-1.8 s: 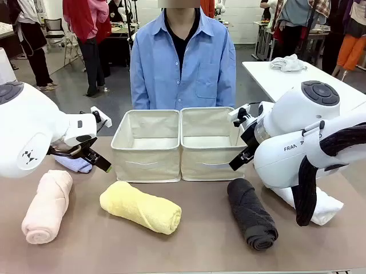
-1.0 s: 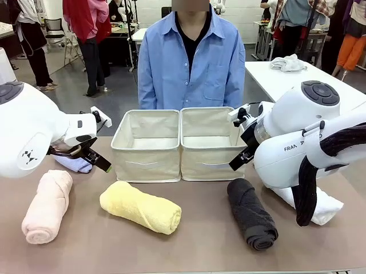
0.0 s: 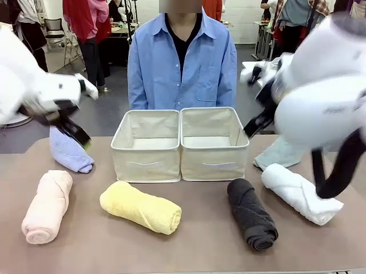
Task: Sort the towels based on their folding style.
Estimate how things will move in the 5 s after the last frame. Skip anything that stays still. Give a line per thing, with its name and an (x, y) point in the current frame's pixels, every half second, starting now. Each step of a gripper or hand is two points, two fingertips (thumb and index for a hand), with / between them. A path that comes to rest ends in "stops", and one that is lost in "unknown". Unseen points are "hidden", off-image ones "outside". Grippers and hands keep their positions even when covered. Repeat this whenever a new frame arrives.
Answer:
dark gray rolled towel: (252, 214) (252, 214) (252, 214) (252, 214) (252, 214) (252, 214) (252, 214) (252, 214) (252, 214) (252, 215) (251, 203)
hand on the right: outside outside outside outside outside outside outside (205, 74)/(205, 79) (238, 122)/(264, 143) (235, 171)/(266, 181) (232, 199)/(265, 203)
robot's left gripper: (86, 146)/(67, 131) (54, 93)/(31, 75) (57, 102)/(35, 85) (21, 87)/(24, 81) outside outside outside outside outside outside outside
robot's right gripper: (271, 120)/(248, 134) (310, 59)/(278, 78) (309, 67)/(278, 84) (332, 76)/(327, 78) outside outside stops

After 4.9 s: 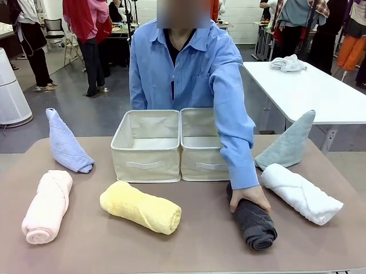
dark gray rolled towel: (252, 215) (248, 155) (229, 105) (211, 110) (209, 126) (209, 132) (208, 136) stops
blue triangle-folded towel: (66, 146) (66, 146) (66, 146) (66, 146) (66, 146) (66, 146) (66, 146) (67, 146) (67, 146) (34, 122) (7, 110)
hand on the left: outside outside outside outside outside outside outside outside outside (153, 104)/(148, 107) (135, 110)/(121, 112)
hand on the right: (232, 211)/(267, 212) (234, 152)/(258, 166) (224, 99)/(231, 117) (209, 103)/(205, 117) (217, 106)/(213, 118) (236, 88)/(234, 96) (248, 77)/(246, 83) outside outside outside outside
robot's left gripper: outside (21, 83)/(2, 84) (53, 94)/(26, 98) (51, 93)/(24, 98) (65, 101)/(39, 105) (65, 115)/(39, 119) (63, 118)/(43, 121) (58, 119)/(49, 120) (56, 119)/(52, 120) (33, 76)/(29, 78) (7, 73)/(3, 75)

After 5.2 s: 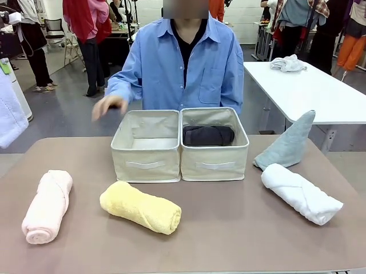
pink rolled towel: (48, 207) (48, 207) (48, 198) (71, 152) (172, 114) (210, 124) (210, 139) stops
blue triangle-folded towel: (3, 111) (10, 117) hidden hidden hidden (35, 106) (47, 108) (76, 103) (113, 93) (141, 106) (147, 119)
hand on the left: (122, 114)/(102, 115) (78, 186)/(43, 191) (70, 194)/(30, 197) (90, 148)/(53, 147) (173, 108)/(167, 118) (208, 114)/(210, 129) (213, 133)/(212, 144) (216, 138)/(215, 148) (217, 136)/(218, 147) (216, 133)/(214, 146) (217, 134)/(221, 144)
robot's left gripper: (9, 74)/(5, 75) (1, 84)/outside outside outside outside (29, 68)/(25, 68) (78, 76)/(75, 76) (80, 77)/(77, 76) (122, 52)/(121, 50) (152, 80)/(153, 78) (156, 95)/(158, 93)

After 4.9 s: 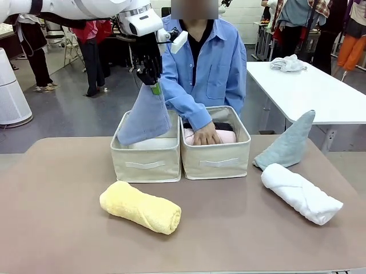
yellow rolled towel: (141, 207) (141, 207) (141, 207) (141, 207) (141, 207) (141, 207) (141, 207) (141, 207) (141, 207) (140, 210) (153, 139)
blue triangle-folded towel: (146, 118) (148, 120) (156, 137) (157, 143) (157, 146) (159, 144) stops
hand on the left: (217, 136)/(220, 145) (217, 127)/(222, 141) outside outside outside outside (154, 102)/(149, 106) (148, 118)/(138, 121) (137, 164)/(121, 172) (145, 197)/(133, 224) (152, 133)/(146, 155)
robot's left gripper: (157, 94)/(159, 91) (157, 96)/(159, 93) (167, 115)/(169, 113) (169, 133)/(170, 131) (168, 131)/(169, 129) (163, 126)/(167, 120) (110, 89)/(115, 79) (66, 113)/(69, 100) (63, 116)/(66, 103) outside outside

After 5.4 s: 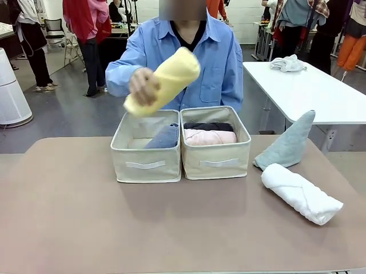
yellow rolled towel: (163, 82) (189, 112) (215, 141) hidden hidden (206, 151) stops
hand on the left: (157, 82)/(156, 99) (186, 109)/(187, 123) (214, 136)/(218, 147) (212, 141)/(211, 153) (208, 141)/(206, 154) (180, 91)/(174, 100) outside outside outside outside outside
hand on the right: outside outside outside outside outside outside outside (221, 104)/(224, 108) (244, 110)/(262, 120) (282, 164)/(306, 166) (288, 188)/(314, 184)
robot's right gripper: outside outside outside outside outside outside (337, 94)/(321, 99) (331, 109)/(316, 113) (338, 109)/(316, 111) outside outside

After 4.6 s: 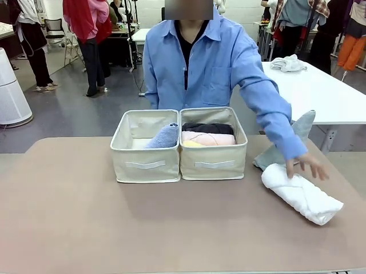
white rolled towel: (302, 194) (303, 195) (285, 109) (206, 99) (206, 113) (207, 124) stops
hand on the right: (290, 177)/(315, 176) (287, 191)/(313, 186) (272, 102)/(304, 105) (200, 98)/(206, 105) (199, 118)/(207, 122) (198, 122)/(206, 124) (196, 85)/(198, 90) outside outside outside outside
robot's right gripper: outside outside outside outside/(352, 106) (311, 115)/(288, 113) (310, 114)/(287, 112) (324, 116)/(297, 109) (327, 116)/(300, 109) (326, 116)/(299, 109) (323, 120)/(296, 112) (324, 123)/(297, 116)

